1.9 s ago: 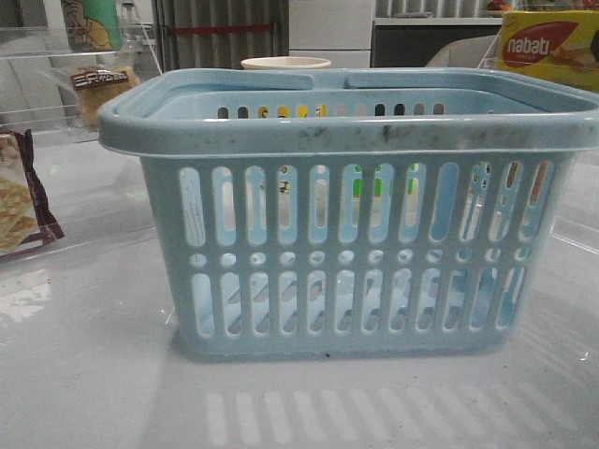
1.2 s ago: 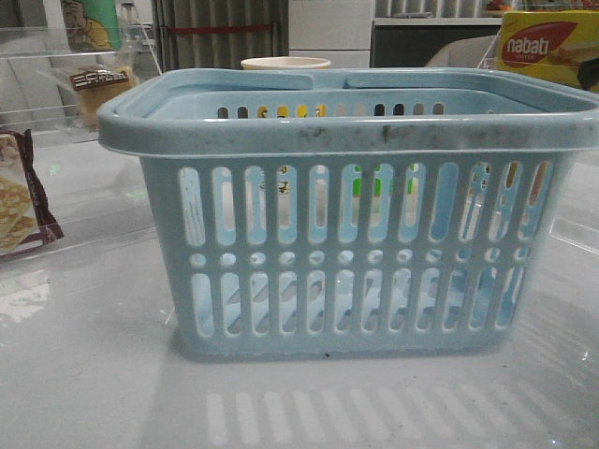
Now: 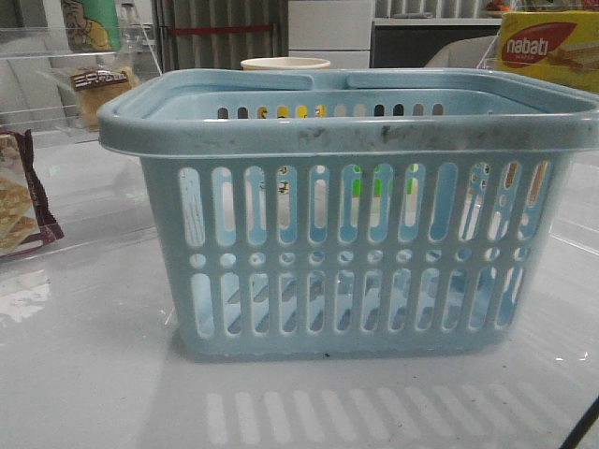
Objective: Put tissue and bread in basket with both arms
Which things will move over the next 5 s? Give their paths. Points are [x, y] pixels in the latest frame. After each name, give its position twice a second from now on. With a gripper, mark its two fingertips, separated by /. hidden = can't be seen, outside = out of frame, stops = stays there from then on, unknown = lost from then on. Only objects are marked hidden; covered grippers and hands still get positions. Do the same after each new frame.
black tissue pack: hidden hidden [389, 276] [414, 297] stops
bread in clear wrapper: [101, 94] [101, 94] [101, 94] [101, 94] [101, 94] [101, 94] [101, 94] [101, 94] [104, 91] [107, 87] [107, 77]
left gripper: outside outside outside outside outside outside outside [80, 65]/[1, 49] [85, 73]/[23, 62] [91, 82]/[51, 79] [93, 80]/[72, 83]

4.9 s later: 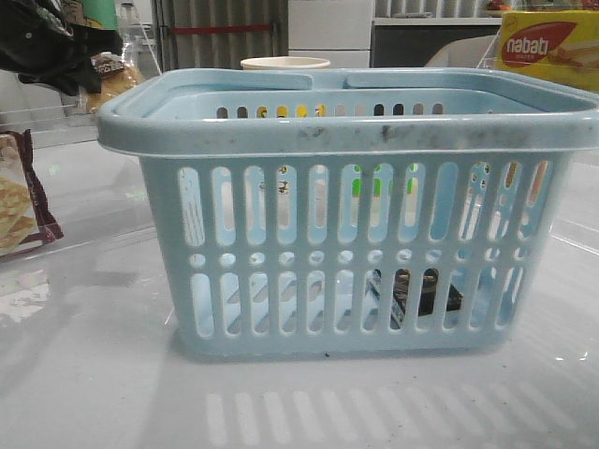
bread in clear wrapper: [109, 84] [97, 42] hidden [332, 54] [316, 160] [305, 234] stops
left gripper: [96, 90]/[75, 93] [76, 35]/[58, 37] outside [307, 26]/[296, 24] [316, 70]/[286, 62] outside outside outside outside outside outside

